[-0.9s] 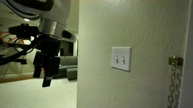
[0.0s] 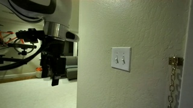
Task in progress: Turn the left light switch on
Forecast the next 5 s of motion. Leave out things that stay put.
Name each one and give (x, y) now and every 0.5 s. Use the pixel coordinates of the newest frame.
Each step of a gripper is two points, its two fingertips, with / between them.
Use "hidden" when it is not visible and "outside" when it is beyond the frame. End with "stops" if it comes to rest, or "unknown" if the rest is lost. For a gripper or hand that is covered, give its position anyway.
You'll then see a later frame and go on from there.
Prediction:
black robot gripper: (55, 86)/(44, 77) (69, 83)/(60, 76) (83, 80)/(75, 74) (85, 79)/(77, 74) (96, 74)/(87, 70) (107, 68)/(98, 65) (115, 64)/(107, 62) (116, 62)/(112, 61) (116, 60)/(114, 60) (112, 54)/(110, 54) (107, 47)/(105, 47)

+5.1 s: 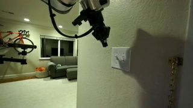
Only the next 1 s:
black robot gripper: (106, 46)/(104, 47) (94, 59)/(89, 57) (81, 72)/(74, 68)

